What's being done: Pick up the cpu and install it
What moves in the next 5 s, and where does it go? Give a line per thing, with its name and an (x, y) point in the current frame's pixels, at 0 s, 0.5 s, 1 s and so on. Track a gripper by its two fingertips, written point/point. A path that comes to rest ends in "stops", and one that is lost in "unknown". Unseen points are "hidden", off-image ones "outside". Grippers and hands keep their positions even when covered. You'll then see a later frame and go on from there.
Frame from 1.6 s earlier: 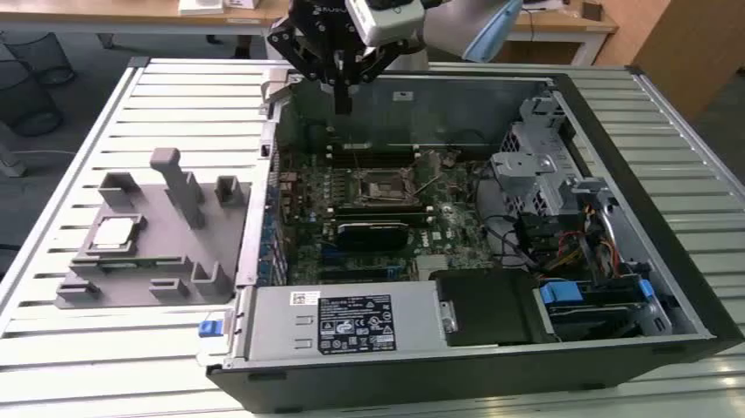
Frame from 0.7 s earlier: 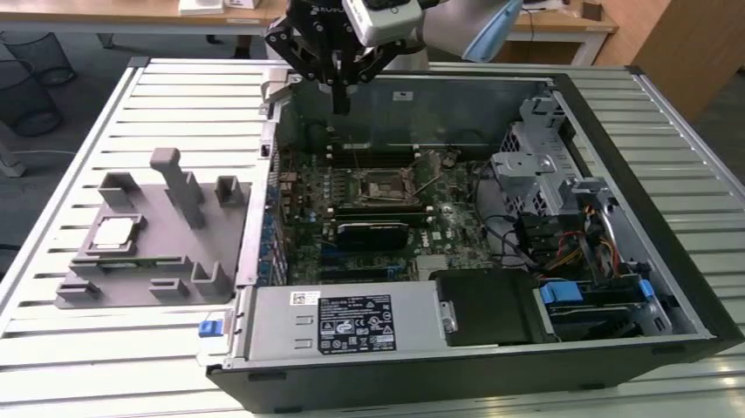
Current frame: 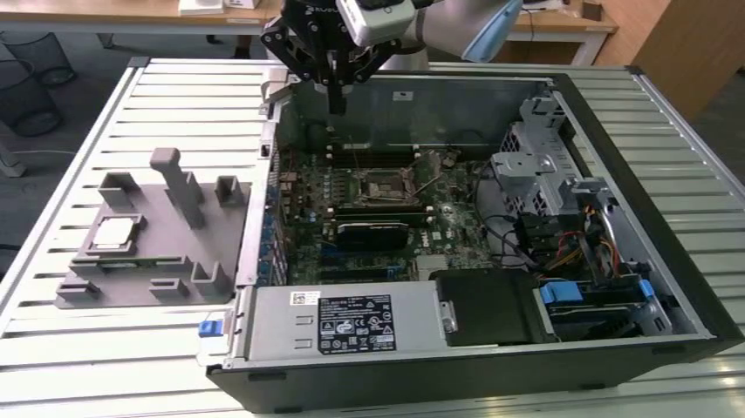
gripper: (338, 119)/(338, 119) (336, 119)/(335, 119) (333, 120)/(332, 120) (330, 120)/(329, 120) (327, 120)/(326, 120) (324, 120)/(323, 120) (321, 120)/(321, 120) (318, 121)/(318, 121) (315, 121)/(315, 121) (312, 121)/(312, 121) (309, 121)/(308, 121)

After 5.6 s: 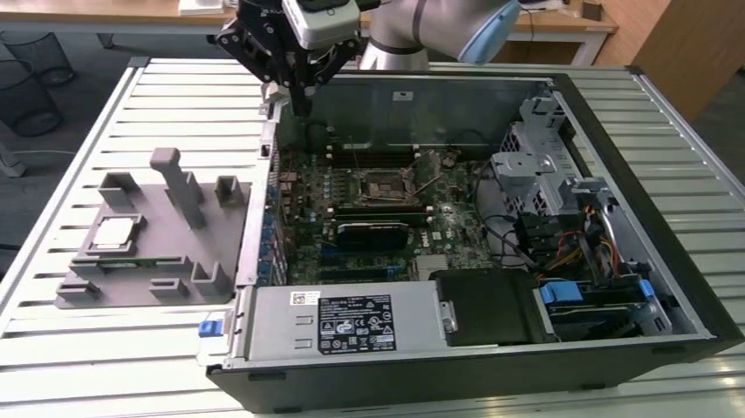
gripper: (305, 121)/(305, 121) (301, 122)/(301, 122) (298, 122)/(297, 122) (294, 122)/(294, 122) (291, 122)/(290, 122) (287, 122)/(286, 122) (283, 122)/(282, 122) (279, 123)/(278, 123) (275, 123)/(274, 123) (270, 123)/(270, 123) (266, 123)/(266, 123)

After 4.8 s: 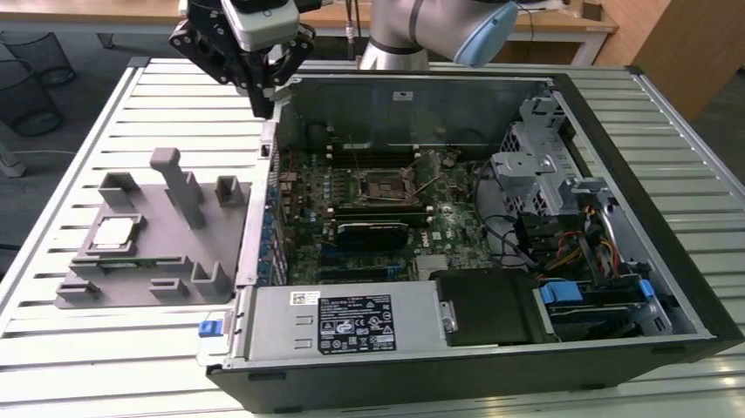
gripper: (268, 123)/(267, 123) (264, 123)/(263, 123) (260, 123)/(259, 123) (255, 124)/(255, 124) (251, 124)/(250, 124) (247, 124)/(246, 124) (242, 124)/(242, 124) (237, 124)/(237, 124) (232, 125)/(231, 125) (226, 125)/(225, 125) (221, 125)/(221, 125)

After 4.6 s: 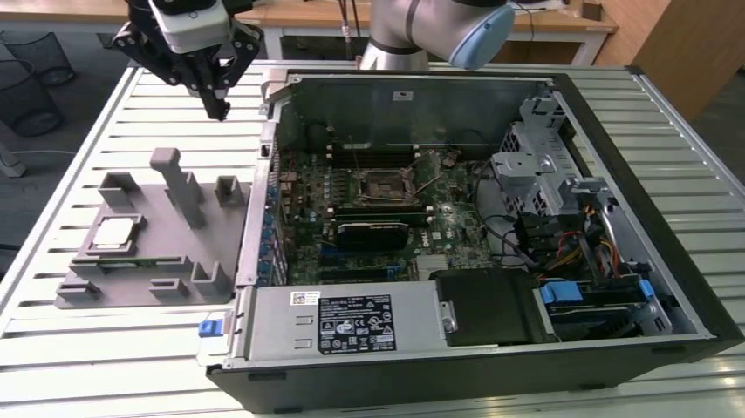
gripper: (225, 125)/(224, 125) (220, 125)/(220, 125) (216, 126)/(215, 126) (212, 126)/(211, 126) (208, 126)/(207, 126) (204, 127)/(203, 127) (199, 127)/(199, 127) (195, 127)/(195, 127) (191, 128)/(190, 128) (186, 128)/(186, 128) (182, 128)/(181, 128)

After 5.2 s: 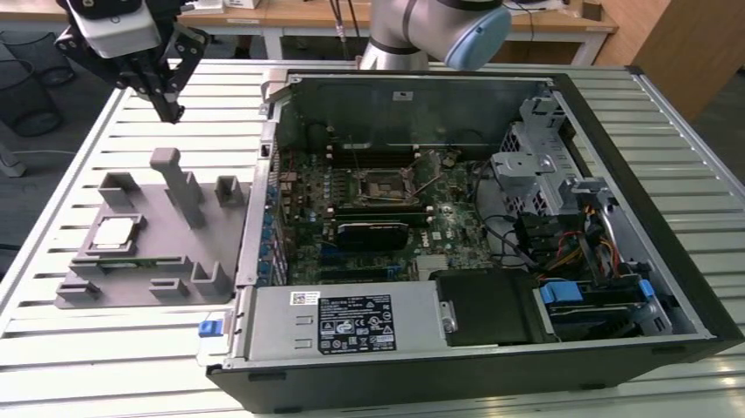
gripper: (180, 128)/(180, 128) (176, 129)/(175, 129) (171, 129)/(171, 129) (167, 129)/(166, 129) (162, 130)/(161, 130) (157, 130)/(157, 130) (153, 130)/(152, 130) (148, 131)/(148, 131) (144, 131)/(143, 131) (139, 131)/(139, 131) (135, 132)/(134, 132)

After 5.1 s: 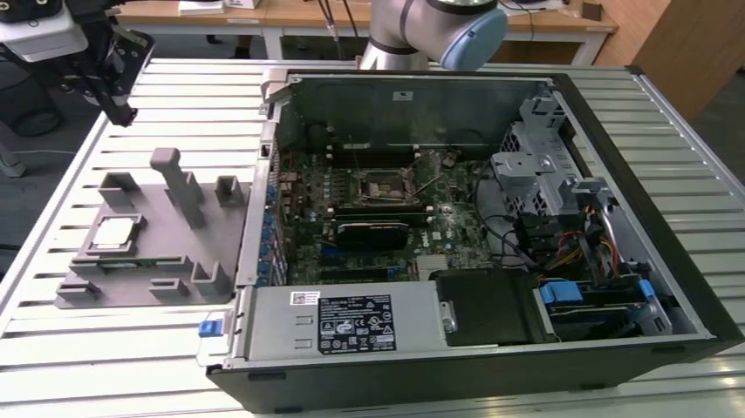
gripper: (134, 132)/(133, 132) (129, 132)/(129, 132) (124, 132)/(124, 132) (118, 133)/(118, 133) (108, 133)/(107, 133) (96, 133)/(96, 133) (87, 134)/(86, 133) (78, 134)/(77, 134) (69, 134)/(68, 134) (64, 134)/(64, 134) (63, 135)/(62, 135)

